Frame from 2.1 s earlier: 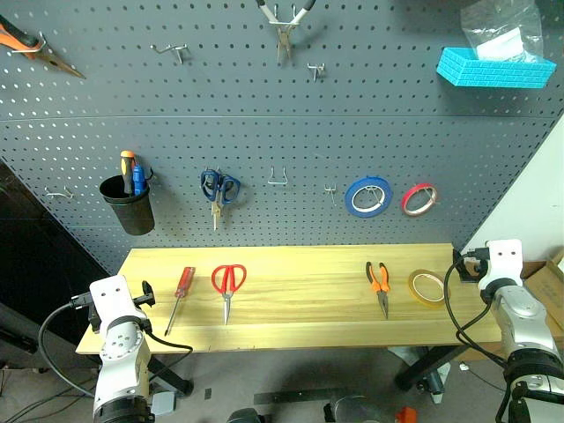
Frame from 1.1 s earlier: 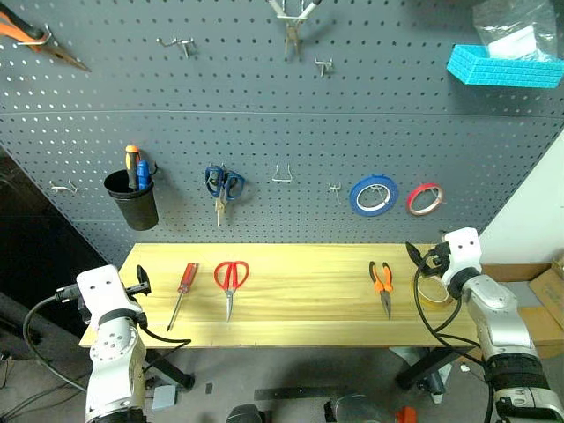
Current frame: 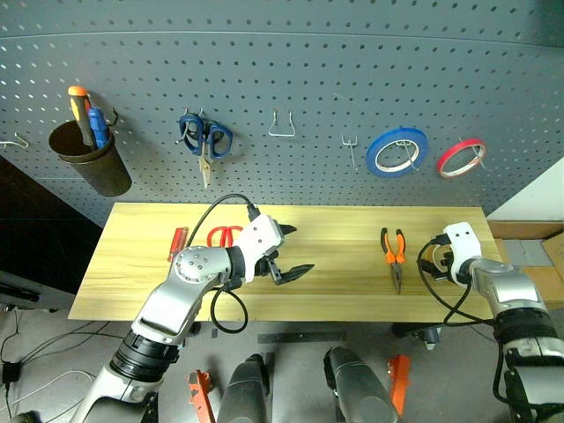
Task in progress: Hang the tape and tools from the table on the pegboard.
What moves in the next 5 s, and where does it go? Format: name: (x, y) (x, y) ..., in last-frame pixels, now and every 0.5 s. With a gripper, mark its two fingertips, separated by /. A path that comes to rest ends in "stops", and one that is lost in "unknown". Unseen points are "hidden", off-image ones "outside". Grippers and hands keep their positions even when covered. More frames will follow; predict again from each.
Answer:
yellow tape roll: (443, 261) (441, 260) (430, 250) (415, 234) (376, 197) (349, 167) (350, 162) (345, 161) (339, 160) stops
orange and black pliers: (394, 257) (393, 256) (393, 256) (394, 256) (393, 255) (395, 256) (393, 256) (391, 255) (387, 253) (386, 251) (377, 239)
left gripper: (297, 229)/(315, 265) (304, 229)/(319, 267) (293, 222)/(310, 259) (281, 213)/(300, 248) (268, 204)/(290, 236) (261, 199)/(286, 230) (266, 196)/(291, 227) (271, 196)/(294, 227) (271, 200)/(294, 232) (267, 200)/(291, 231) (246, 201)/(273, 227)
right gripper: (419, 262)/(452, 254) (417, 259)/(447, 252) (409, 257)/(426, 250) (394, 259)/(405, 248) (356, 224)/(366, 216) (334, 210)/(345, 197) (339, 264)/(364, 236) (370, 249)/(408, 246) (367, 250)/(400, 247) (374, 244)/(393, 243) (366, 236)/(378, 235)

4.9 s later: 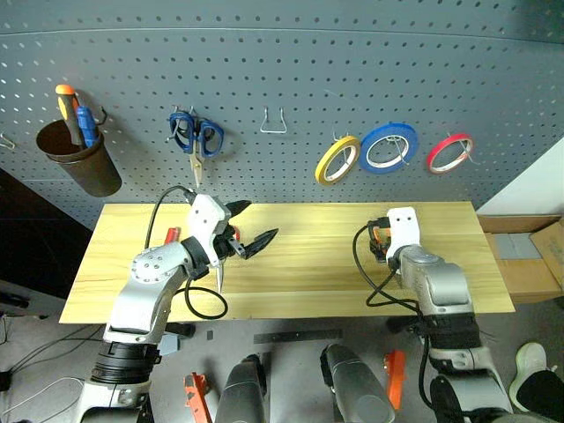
yellow tape roll: (337, 160) hidden hidden (352, 169) (363, 167) (364, 167) (364, 167) (364, 167) (364, 167) (363, 168) (359, 168)
orange and black pliers: (384, 249) (349, 199) (309, 145) (277, 72) (282, 63) (304, 68) (313, 80) (309, 102) (303, 118) stops
red scissors: (220, 251) (223, 251) (227, 251) (232, 252) (237, 250) stops
red screwdriver: (167, 258) (170, 257) (175, 256) (182, 255) (188, 252) stops
left gripper: (252, 202)/(279, 229) (220, 196)/(253, 219) (191, 189)/(229, 208) (189, 186)/(228, 205) (199, 180)/(239, 200) (207, 175)/(246, 196) (211, 173)/(248, 195) (213, 173)/(250, 195) (217, 174)/(254, 195) (216, 189)/(253, 208) (209, 225)/(246, 237)
right gripper: (375, 246)/(386, 244) (331, 199)/(346, 197) (287, 147)/(305, 145) (253, 65)/(277, 63) (260, 57)/(282, 58) (282, 59)/(303, 60) (292, 70)/(313, 72) (290, 94)/(310, 95) (285, 109)/(310, 109) (283, 135)/(314, 130) (283, 211)/(310, 191)

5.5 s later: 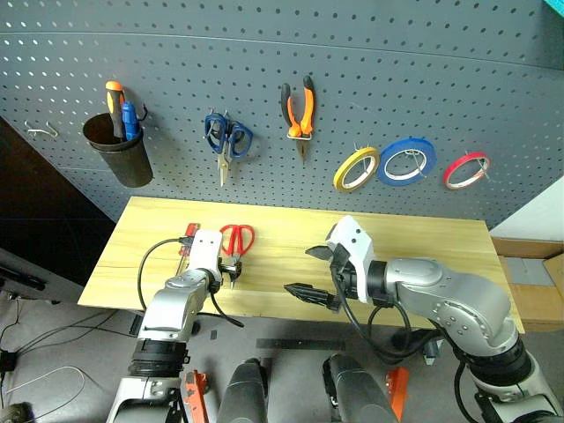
yellow tape roll: (356, 169) (357, 168) (352, 168) (352, 168) (352, 167) (352, 167) (352, 167) (352, 167) (356, 162) (357, 158) (356, 155)
orange and black pliers: (300, 117) (300, 116) (294, 116) (293, 116) (293, 115) (294, 115) (294, 115) (292, 115) (294, 108) (293, 101) (291, 97)
red scissors: (235, 251) (235, 250) (234, 249) (222, 226) (208, 196) (207, 151) (219, 159) (212, 151) (211, 144) (208, 139) (207, 137)
red screwdriver: (184, 253) (184, 252) (181, 254) (180, 254) (180, 254) (180, 254) (180, 254) (180, 254) (178, 251) (176, 249) (173, 249)
left gripper: (203, 262)/(240, 266) (211, 258)/(248, 262) (224, 256)/(234, 257) (213, 236)/(225, 238) (199, 210)/(214, 214) (194, 166)/(211, 174) (207, 170)/(223, 178) (165, 231)/(215, 234) (129, 240)/(177, 241) (150, 235)/(186, 236) (171, 234)/(182, 234)
right gripper: (284, 286)/(305, 251) (279, 291)/(301, 256) (283, 284)/(306, 249) (292, 247)/(318, 211) (302, 205)/(333, 167) (301, 200)/(332, 161) (292, 202)/(323, 160) (278, 238)/(305, 207) (244, 256)/(270, 229) (240, 253)/(264, 225) (239, 243)/(260, 217)

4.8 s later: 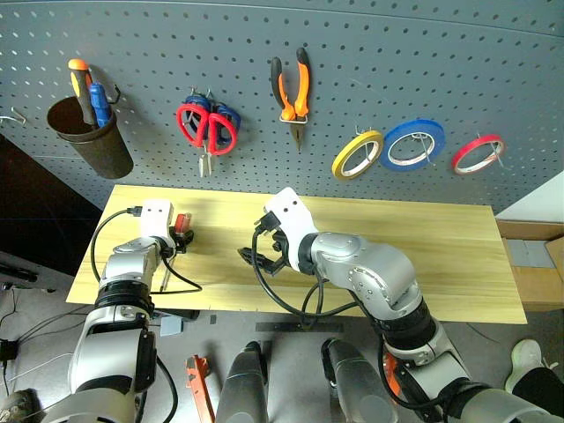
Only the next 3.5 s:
yellow tape roll: (358, 155) (359, 156) (362, 160) (364, 167) (359, 169) (353, 168) (340, 177) (330, 186)
orange and black pliers: (293, 98) (295, 97) (300, 103) (305, 113) (301, 117) (296, 118) (285, 128) (277, 146)
red scissors: (206, 136) (210, 136) (216, 139) (224, 144) (222, 148) (219, 149) (212, 160) (212, 175)
red screwdriver: (175, 248) (167, 245) (132, 194) (79, 86) (76, 57) (111, 107) (117, 149) (130, 166)
left gripper: (162, 233)/(191, 233) (164, 228)/(177, 229) (122, 174)/(142, 178) (57, 56)/(87, 59) (56, 32)/(84, 32) (44, 50)/(94, 49) (165, 85)/(216, 103) (183, 218)/(232, 220)
right gripper: (238, 250)/(260, 223) (237, 235)/(263, 202) (234, 221)/(260, 176) (232, 200)/(259, 151) (232, 188)/(259, 140) (235, 187)/(263, 140) (276, 186)/(309, 145) (336, 234)/(370, 217)

